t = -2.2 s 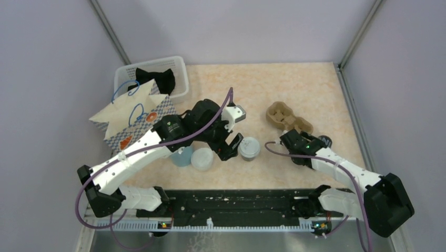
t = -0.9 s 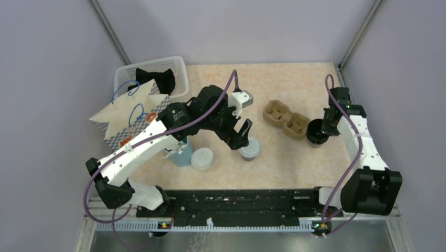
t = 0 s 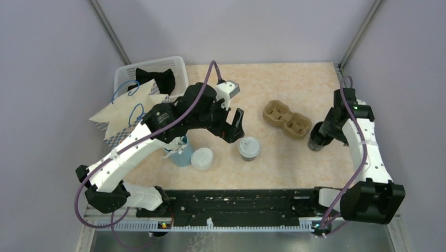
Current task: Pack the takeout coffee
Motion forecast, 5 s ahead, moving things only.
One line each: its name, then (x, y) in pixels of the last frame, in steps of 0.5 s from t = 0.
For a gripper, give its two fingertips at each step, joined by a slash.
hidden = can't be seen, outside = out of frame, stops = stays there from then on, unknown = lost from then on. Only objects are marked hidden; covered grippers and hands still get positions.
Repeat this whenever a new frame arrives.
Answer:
checkered paper bag with blue handles: (134, 118) (134, 118) (134, 118) (134, 118) (136, 119) (143, 119) (146, 115) (148, 114) (149, 114) (151, 114) (185, 111)
robot's left gripper: (225, 122)/(243, 133) (198, 86)/(221, 90) (155, 74)/(178, 70) (138, 87)/(155, 82) (156, 93)/(161, 92) (183, 80)/(183, 80) (206, 80)/(208, 80) (180, 76)/(199, 77) (159, 98)/(175, 95) (185, 92)/(185, 92) (222, 89)/(222, 89)
robot's right gripper: (327, 136)/(345, 144) (317, 116)/(342, 125) (301, 116)/(324, 124) (295, 120)/(316, 129) (295, 121)/(316, 129) (294, 123)/(314, 131) (288, 117)/(308, 122) (268, 125)/(289, 119) (263, 117)/(283, 111) stops

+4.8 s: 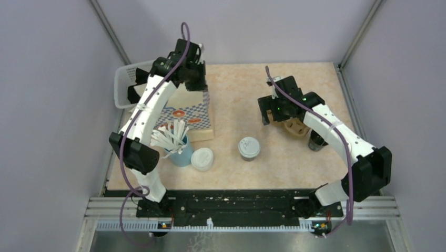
checkered paper bag with blue handles: (177, 113) (198, 109) stops
brown cardboard cup carrier: (287, 119) (287, 119) (287, 119) (287, 119) (287, 119) (287, 119) (287, 119) (277, 102) (254, 68) (196, 49) (186, 73)
robot's left gripper: (207, 90)/(207, 90) (231, 88)/(233, 87) (224, 79)/(238, 80) (203, 77)/(219, 81) (201, 80)/(218, 84) (204, 80)/(220, 85) (204, 80)/(220, 85) (207, 84)/(223, 88) (180, 85)/(198, 84) (161, 94)/(180, 88) (157, 99)/(175, 94)
robot's right gripper: (264, 121)/(284, 115) (267, 119)/(287, 112) (271, 120)/(280, 114) (270, 124)/(275, 120) (270, 117)/(273, 115) (268, 118)/(271, 116) (269, 117)/(271, 115) (272, 108)/(274, 107) (241, 67)/(242, 64) (184, 56)/(185, 53) (178, 80)/(178, 77)

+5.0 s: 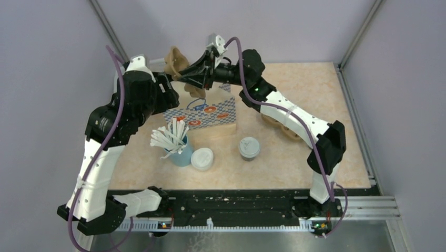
checkered paper bag with blue handles: (200, 108) (200, 108) (200, 108) (201, 108) (203, 108) (206, 109) (206, 109) (206, 107) (207, 95) (214, 85) (219, 83)
brown cardboard cup carrier: (185, 72) (198, 83) (205, 87) (209, 98) (206, 108) hidden hidden hidden (207, 102) (213, 92) (221, 90)
robot's left gripper: (158, 100)/(177, 94) (152, 94)/(170, 89) (158, 92)/(176, 88) (157, 91)/(175, 87) (158, 92)/(178, 88) (168, 97)/(188, 93) (172, 99)/(189, 96) (181, 96)/(183, 96) (186, 94)/(186, 94) (199, 102)/(199, 102) (203, 90)/(203, 90)
robot's right gripper: (177, 77)/(178, 74) (187, 90)/(187, 88) (193, 95)/(193, 92) (197, 101)/(197, 98) (190, 96)/(199, 79) (222, 77)/(246, 69) (222, 96)/(240, 93) (235, 91)/(236, 91) (231, 68)/(231, 68) (232, 63)/(232, 62) (231, 45)/(232, 44)

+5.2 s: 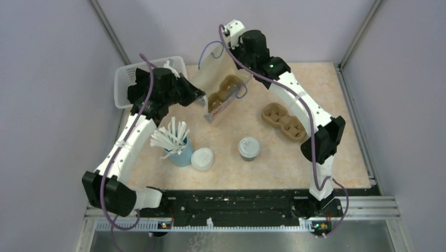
checkered paper bag with blue handles: (221, 85) (222, 102) (217, 99) stops
coffee cup with white lid: (249, 148) (249, 148) (249, 148) (249, 148) (249, 148) (249, 148) (249, 148) (249, 148) (249, 148) (255, 144) (268, 134)
robot's left gripper: (205, 93)/(205, 93) (201, 91)/(201, 91) (185, 95)/(200, 91) (185, 90)/(194, 89) (184, 90)/(190, 90) (185, 91)/(189, 91) (185, 91)/(189, 91) (185, 92)/(189, 92) (185, 92)/(189, 92) (181, 92)/(191, 91) (182, 90)/(197, 89)
robot's right gripper: (234, 55)/(234, 55) (243, 80)/(243, 80) (245, 91)/(245, 91) (237, 90)/(256, 89) (247, 128)/(268, 123) (241, 148)/(260, 139) (241, 148)/(259, 139) (241, 150)/(258, 141) (242, 150)/(258, 141) (247, 148)/(262, 140) (269, 134)/(286, 127)

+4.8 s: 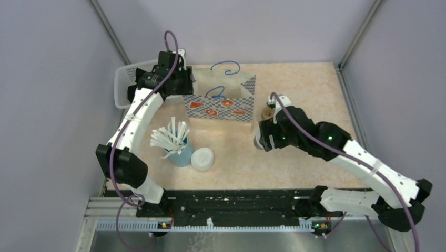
checkered paper bag with blue handles: (219, 98) (219, 98) (219, 98) (221, 98) (225, 101) (228, 104) (230, 113) (227, 123) stops
coffee cup with white lid: (264, 139) (273, 124) (272, 109) (261, 89) (246, 89) (230, 98) hidden hidden hidden hidden hidden
robot's left gripper: (181, 91)/(193, 90) (182, 80)/(198, 79) (189, 82)/(196, 81) (196, 81)/(196, 81) (201, 86)/(201, 86) (201, 94)/(201, 94) (196, 106)/(196, 106) (193, 118)/(193, 118) stops
robot's right gripper: (262, 140)/(279, 133) (273, 128)/(291, 121) (272, 115)/(290, 106) (259, 95)/(278, 84) (241, 93)/(257, 78) (228, 105)/(239, 88) (220, 129)/(225, 110) (221, 139)/(224, 120) (230, 127)/(232, 110) (231, 137)/(231, 119) (235, 129)/(236, 112)

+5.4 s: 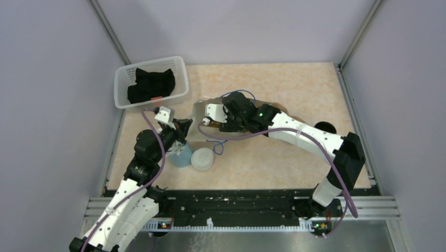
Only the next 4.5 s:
checkered paper bag with blue handles: (229, 120) (228, 120) (227, 120) (226, 120) (224, 119) (225, 115) (224, 111) (222, 108) stops
brown cardboard cup carrier: (229, 117) (228, 117) (227, 116) (226, 115) (224, 113) (221, 113) (219, 116) (218, 125) stops
robot's left gripper: (192, 120)/(192, 120) (191, 122)/(191, 122) (191, 123)/(191, 123) (190, 123)/(190, 123) (190, 122)/(190, 122) (188, 120)/(188, 120) (191, 115)/(191, 115) (191, 111)/(191, 111) (187, 105)/(187, 105) (184, 105)/(184, 105)
robot's right gripper: (236, 121)/(238, 105) (240, 130)/(241, 114) (240, 123)/(244, 108) (239, 121)/(244, 105) (235, 121)/(240, 106) (232, 115)/(238, 101) (232, 118)/(238, 104) (232, 127)/(238, 113) (226, 124)/(234, 112) (225, 125)/(233, 113)

